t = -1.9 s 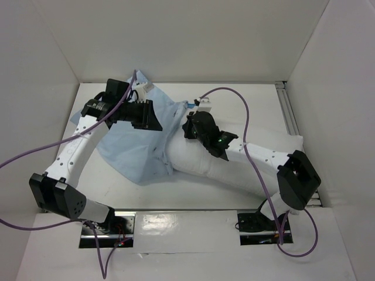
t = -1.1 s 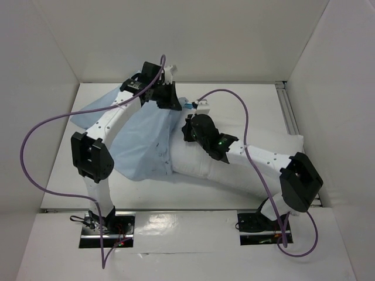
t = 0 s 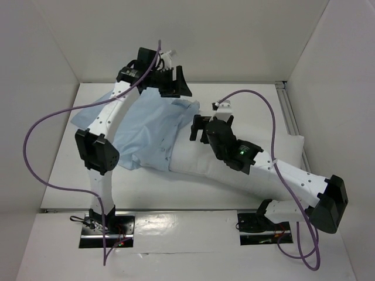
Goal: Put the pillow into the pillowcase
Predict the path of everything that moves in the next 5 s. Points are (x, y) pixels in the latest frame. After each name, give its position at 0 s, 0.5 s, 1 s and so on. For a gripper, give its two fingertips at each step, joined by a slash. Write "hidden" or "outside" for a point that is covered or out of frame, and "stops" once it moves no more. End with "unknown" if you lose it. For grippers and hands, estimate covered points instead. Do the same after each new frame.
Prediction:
white pillow: (230, 154) (230, 154) (230, 154) (231, 154) (231, 154) (230, 152) (229, 150) (216, 134) (212, 132) stops
light blue pillowcase: (138, 122) (137, 120) (136, 119) (135, 118) (135, 118) (134, 118) (134, 121) (139, 163) (137, 172) (137, 174) (139, 174)
robot's left gripper: (181, 97)/(192, 95) (157, 134)/(170, 135) (154, 172)/(168, 172) (161, 166)/(171, 166) (170, 165)/(170, 165) (173, 168)/(179, 168) (178, 165)/(178, 165) (202, 138)/(202, 138) (178, 163)/(184, 164) (129, 131)/(147, 124) (132, 125)/(145, 119)
robot's right gripper: (192, 126)/(214, 126) (198, 134)/(220, 132) (199, 139)/(221, 136) (205, 148)/(226, 144) (212, 156)/(225, 154) (214, 147)/(214, 147) (214, 146)/(214, 146) (203, 113)/(203, 113) (196, 139)/(199, 140) (195, 122)/(216, 122) (225, 105)/(245, 108)

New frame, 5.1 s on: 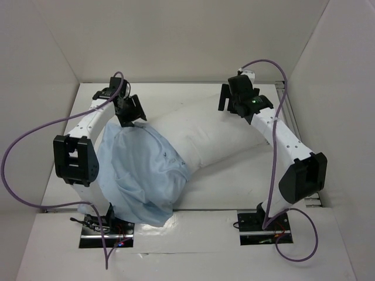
white pillow: (211, 133) (211, 133) (206, 112) (185, 130) (184, 132) (186, 129) (186, 128) (185, 128) (187, 126) (190, 124) (191, 115)
light blue pillowcase: (139, 174) (137, 173) (129, 134) (122, 113) (123, 108) (124, 109) (122, 109) (121, 108) (124, 105) (126, 102) (127, 101)
robot's left gripper: (134, 125)/(146, 119) (143, 118)/(143, 118) (188, 91)/(188, 91) (193, 103)/(193, 103) (169, 88)/(187, 90) (131, 149)/(150, 147) (127, 148)/(143, 144) (127, 141)/(139, 138) (122, 134)/(137, 129) (125, 128)/(140, 124) (132, 122)/(145, 121)
robot's right gripper: (225, 105)/(246, 108) (236, 108)/(254, 113) (237, 99)/(237, 99) (209, 137)/(209, 137) (207, 117)/(226, 122) (215, 119)/(235, 123) (215, 120)/(235, 125) (215, 121)/(235, 126) (214, 123)/(234, 127) (183, 156)/(202, 146) (213, 131)/(213, 131)

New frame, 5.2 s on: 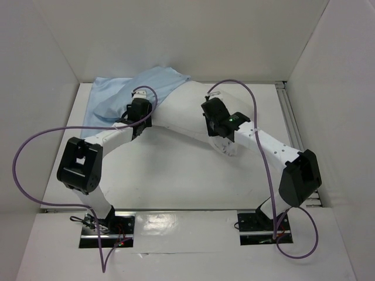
white pillow: (191, 111) (191, 111) (188, 99) (188, 100) (193, 128) (192, 124) (194, 109) stops
light blue pillowcase: (127, 100) (128, 100) (129, 89) (129, 97) (125, 137) (132, 128) (133, 109) (133, 106) (132, 108) (132, 108) (137, 108)
robot's left gripper: (136, 120)/(146, 119) (151, 121)/(153, 121) (166, 103)/(166, 103) (186, 69)/(186, 69) (168, 98)/(168, 98) (160, 86)/(176, 85) (137, 74)/(137, 74) (149, 109)/(155, 110) (147, 113)/(153, 113) (148, 111)/(148, 111) (200, 109)/(200, 109)
robot's right gripper: (214, 129)/(214, 129) (212, 129)/(212, 129) (208, 117)/(208, 117) (214, 97)/(214, 97) (231, 110)/(231, 110) (213, 88)/(232, 89) (245, 87)/(265, 93) (242, 118)/(261, 124) (243, 116)/(262, 123) (243, 118)/(262, 125) (235, 125)/(235, 125)

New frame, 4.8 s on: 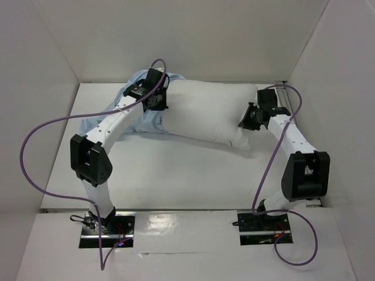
white pillow: (197, 109) (192, 110) (184, 110) (178, 109) (178, 109) (178, 109) (178, 109) (178, 109) (177, 109) stops
light blue pillowcase: (134, 107) (141, 110) (141, 107) (135, 104) (134, 103) (134, 103) (134, 103) (134, 103) (133, 102) (132, 101) (131, 100)
robot's left gripper: (163, 107)/(163, 107) (208, 113)/(208, 113) (208, 100)/(208, 100) (175, 109)/(176, 109) (147, 153)/(165, 153) (146, 145)/(159, 144) (148, 132)/(162, 131) (148, 132)/(165, 132) (151, 132)/(167, 134) (146, 131)/(159, 131) (146, 132)/(146, 132)
robot's right gripper: (239, 125)/(241, 126) (234, 123)/(234, 123) (223, 119)/(223, 119) (215, 125)/(215, 125) (212, 126)/(212, 126) (212, 125)/(212, 125) (212, 125)/(212, 125) (212, 126)/(212, 126) (212, 126)/(212, 126) (210, 126)/(210, 126) (206, 124)/(222, 130)

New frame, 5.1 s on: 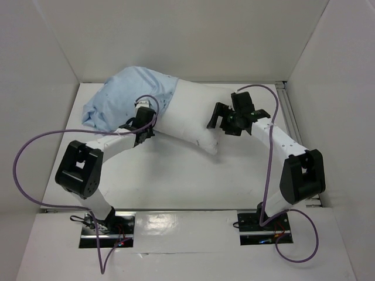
white pillow: (175, 108) (164, 95) (173, 102) (179, 123) (180, 129) (181, 136) (182, 137) (184, 130) (186, 109) (188, 111) (189, 112)
light blue pillowcase: (131, 100) (130, 93) (136, 96) (132, 120) (129, 122) (126, 123) (127, 122) (138, 114) (167, 86) (160, 101) (161, 99)
robot's left gripper: (146, 131)/(146, 131) (175, 105)/(175, 105) (189, 96)/(189, 96) (172, 102)/(172, 102) (173, 97)/(189, 97) (156, 114)/(174, 117) (156, 129)/(164, 130) (183, 118)/(183, 118) (212, 115)/(214, 115) (172, 134)/(181, 136) (164, 152)/(181, 155)
robot's right gripper: (208, 127)/(225, 133) (201, 119)/(201, 119) (211, 116)/(211, 116) (229, 135)/(229, 135) (228, 112)/(244, 121) (243, 117)/(261, 126) (235, 132)/(252, 139) (214, 148)/(214, 149) (207, 130)/(207, 130) (222, 116)/(234, 124) (231, 114)/(246, 122)

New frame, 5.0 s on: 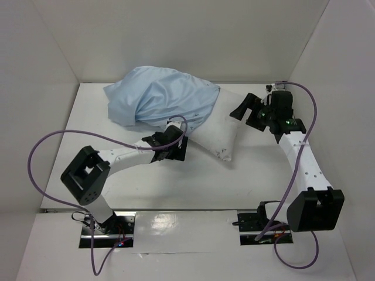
white pillow: (189, 112) (189, 112) (190, 112) (188, 111) (183, 107) (172, 105) (177, 112) (184, 120) (187, 126) (186, 117) (185, 118)
light blue pillowcase: (161, 99) (161, 99) (161, 99) (156, 100) (148, 104) (136, 105) (140, 118) (148, 121) (155, 113) (153, 105) (153, 105)
robot's left gripper: (164, 152)/(181, 155) (167, 137)/(182, 139) (172, 138)/(172, 138) (174, 129)/(174, 129) (178, 124)/(178, 124) (181, 124)/(181, 124) (210, 115)/(210, 115) (187, 84)/(187, 84) (189, 93)/(200, 91) (179, 119)/(196, 124) (179, 124)/(179, 124)
robot's right gripper: (231, 114)/(246, 122) (232, 130)/(248, 136) (222, 149)/(237, 155) (210, 140)/(210, 140) (231, 118)/(250, 124) (218, 127)/(218, 127) (213, 115)/(213, 115) (214, 121)/(214, 121) (229, 106)/(238, 117) (250, 100)/(264, 113) (222, 140)/(233, 147)

